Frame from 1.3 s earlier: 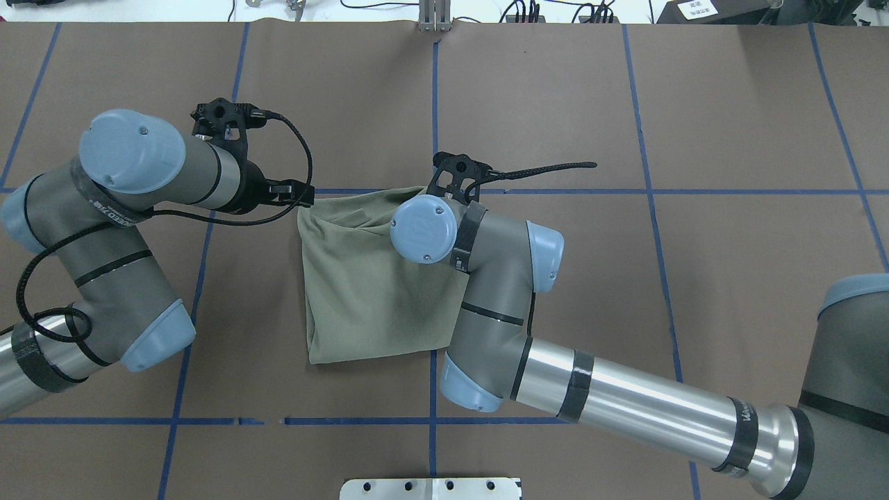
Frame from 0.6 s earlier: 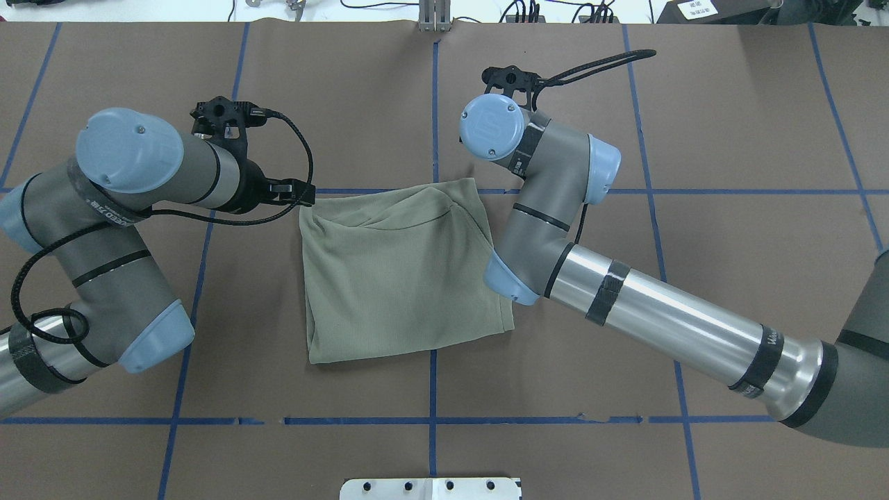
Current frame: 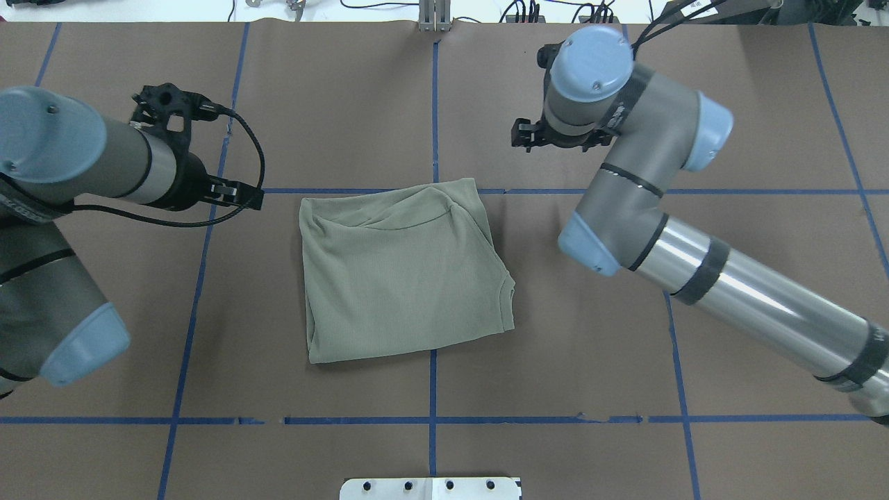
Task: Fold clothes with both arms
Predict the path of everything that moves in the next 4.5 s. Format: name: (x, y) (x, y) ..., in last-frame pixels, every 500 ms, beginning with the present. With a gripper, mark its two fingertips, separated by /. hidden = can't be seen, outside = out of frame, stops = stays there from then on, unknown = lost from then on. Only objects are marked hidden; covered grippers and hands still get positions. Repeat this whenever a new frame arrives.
robot's left gripper: (199, 191)/(254, 202) (54, 162)/(111, 185) outside outside outside stops
robot's right gripper: (537, 147)/(588, 145) (701, 127)/(759, 116) (872, 170)/outside outside outside stops

